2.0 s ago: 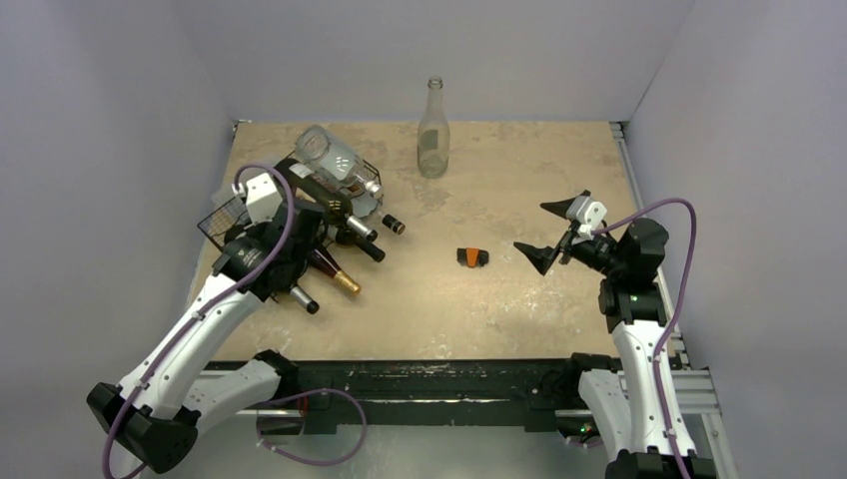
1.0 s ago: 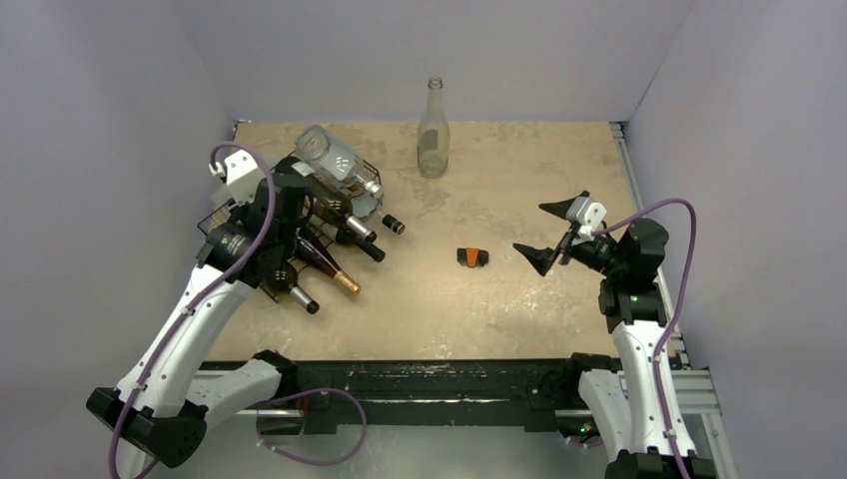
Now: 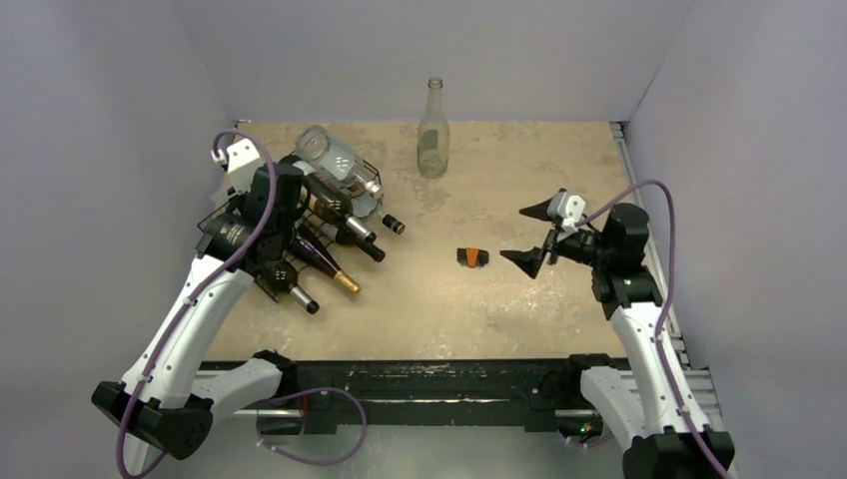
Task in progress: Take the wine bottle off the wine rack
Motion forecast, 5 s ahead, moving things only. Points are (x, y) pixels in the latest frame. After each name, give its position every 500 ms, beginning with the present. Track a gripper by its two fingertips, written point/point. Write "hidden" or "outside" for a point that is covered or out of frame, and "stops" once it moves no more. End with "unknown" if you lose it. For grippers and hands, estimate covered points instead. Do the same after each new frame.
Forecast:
robot's left gripper: (264, 211)/(278, 204) (264, 212)/(278, 205) (265, 214)/(278, 207) (269, 225)/(282, 218) (275, 240)/(286, 231) (292, 248)/(302, 240) (299, 248)/(308, 240) (305, 258)/(318, 246) (313, 259)/(321, 252) (291, 254)/(302, 246) (275, 240)/(289, 234)
robot's right gripper: (500, 250)/(518, 211) (443, 222)/(438, 175) (343, 239)/(332, 195) (316, 243)/(309, 200) (337, 254)/(328, 212) (353, 252)/(347, 210) (365, 249)/(361, 205) (373, 252)/(370, 209) (377, 251)/(374, 206) stops

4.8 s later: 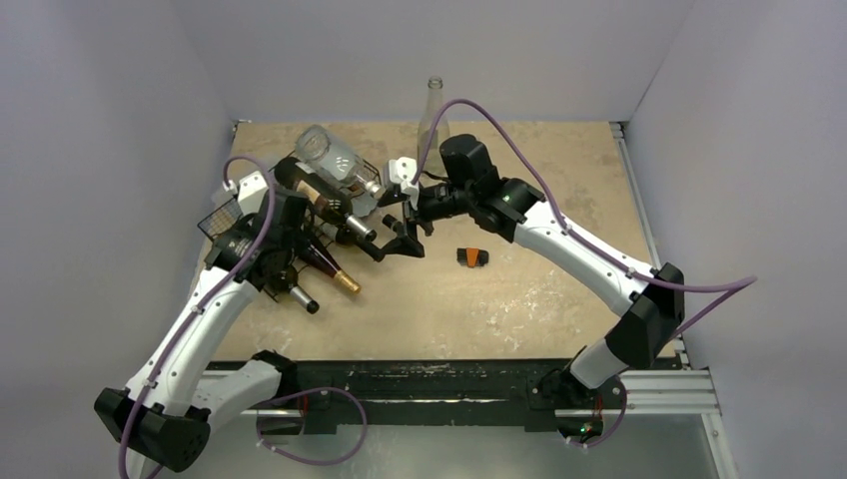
short clear glass bottle: hidden hidden hidden hidden hidden hidden (278, 221) (280, 227) (290, 238) (305, 248) (322, 258)
robot's left gripper: (280, 245)/(292, 238) (269, 231)/(284, 226) (262, 219)/(278, 216) (257, 214)/(273, 212) (257, 214)/(273, 212) (259, 214)/(275, 212) (259, 216)/(275, 214) (255, 221)/(272, 218) (270, 226)/(286, 223) (289, 235)/(305, 232) (308, 242)/(323, 241)
robot's right gripper: (381, 250)/(378, 205) (383, 253)/(381, 208) (385, 253)/(382, 208) (385, 252)/(382, 207) (367, 243)/(359, 198) (318, 242)/(308, 199) (284, 244)/(283, 201) (281, 250)/(279, 207) (299, 259)/(295, 216) (317, 268)/(314, 225) (333, 276)/(331, 234)

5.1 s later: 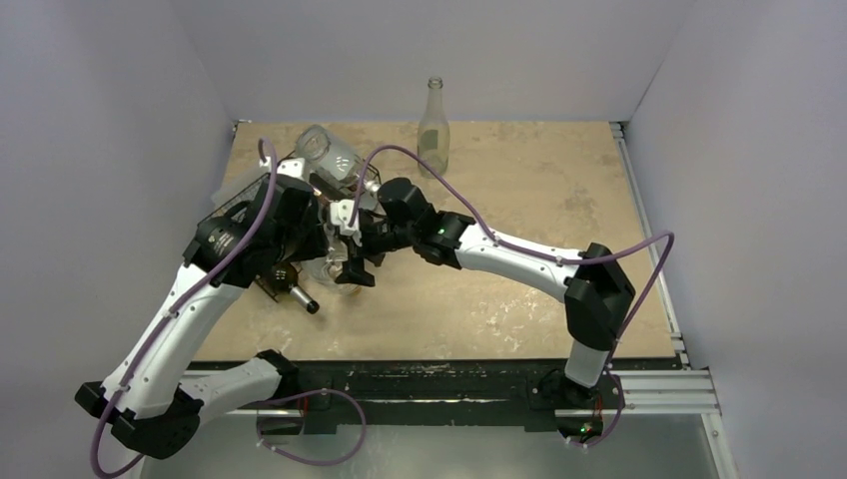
short clear glass bottle: (327, 261) (355, 273) (378, 288) (382, 287) (384, 287) (385, 288) (385, 288) (385, 288) (386, 290) (386, 294) (408, 291)
robot's left gripper: (312, 244)/(327, 242) (339, 252)/(353, 251) (365, 260)/(379, 261) (371, 264)/(385, 265) (371, 263)/(386, 263) (368, 260)/(404, 263) (327, 237)/(368, 252) (293, 219)/(336, 226) stops
robot's right gripper: (336, 278)/(335, 236) (355, 284)/(355, 241) (374, 281)/(376, 239) (392, 288)/(391, 246) (427, 296)/(418, 253) (447, 299)/(436, 256) (430, 284)/(426, 242) (391, 292)/(386, 249) (370, 293)/(367, 256) (371, 285)/(370, 267) (394, 281)/(391, 266)

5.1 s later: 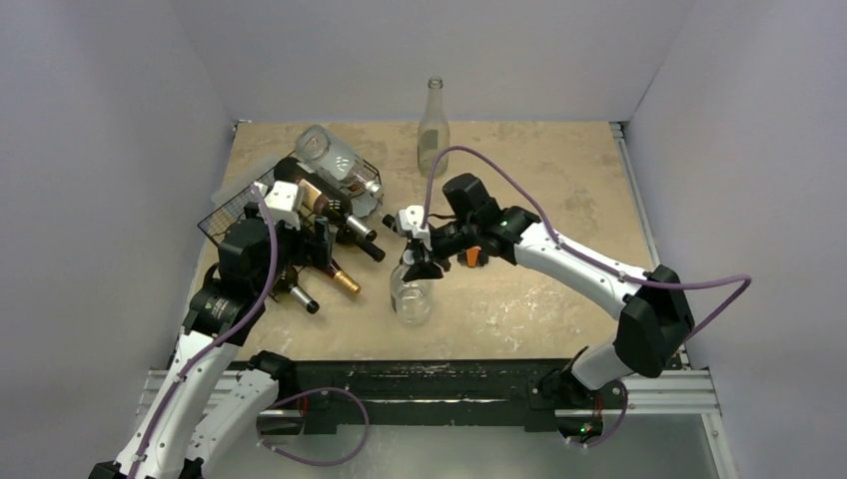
short clear glass bottle: (412, 290) (461, 243) (470, 182) (472, 162) (473, 150) stops
robot's left gripper: (289, 222)/(333, 232) (289, 222)/(333, 232) (291, 222)/(334, 233) (293, 222)/(336, 234) (294, 221)/(337, 233) (294, 220)/(337, 232) (299, 221)/(341, 235) (305, 222)/(346, 237) (311, 225)/(350, 238) (321, 228)/(358, 242) (328, 233)/(364, 243)
robot's right gripper: (403, 277)/(400, 262) (455, 223)/(457, 209) (466, 144)/(474, 135) (469, 126)/(480, 121) (468, 117)/(482, 111) (472, 113)/(505, 94) (517, 190)/(549, 157) (522, 220)/(552, 189) stops

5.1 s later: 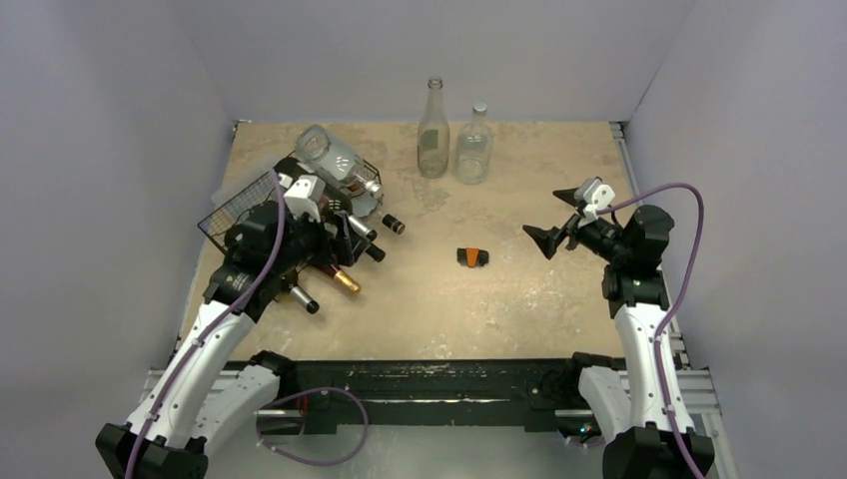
dark labelled wine bottle: (323, 198) (323, 198) (323, 198) (323, 198) (323, 198) (323, 198) (322, 198) (320, 198) (312, 197) (306, 198) (308, 206)
robot's left gripper: (333, 235)/(368, 241) (333, 247)/(364, 222) (327, 245)/(359, 217) (330, 231)/(360, 202) (310, 224)/(339, 193) (309, 218)/(337, 190) (310, 220)/(336, 193) (314, 216)/(335, 194) (305, 212)/(327, 189) (296, 221)/(320, 197) (300, 222)/(326, 198)

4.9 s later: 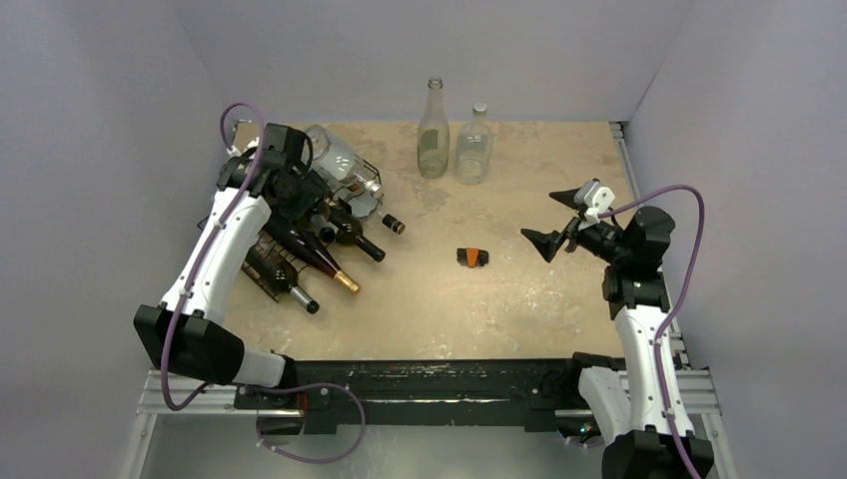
dark labelled wine bottle: (306, 204) (314, 212) (323, 220) (331, 238) (350, 250) (394, 254) (436, 269) (468, 276) (482, 279) stops
robot's left gripper: (297, 222)/(322, 198) (310, 223)/(338, 201) (313, 231)/(342, 208) (321, 244)/(350, 223) (339, 258)/(370, 240) (378, 267)/(410, 254) (419, 283)/(452, 274) (450, 287)/(484, 280) (467, 289)/(500, 281) stops
robot's right gripper: (522, 228)/(549, 194) (522, 228)/(549, 194) (521, 229)/(548, 195) (521, 230)/(547, 195) (516, 241)/(537, 202) (508, 263)/(521, 218) (489, 293)/(492, 248) (483, 298)/(483, 253) (480, 299)/(479, 255) stops

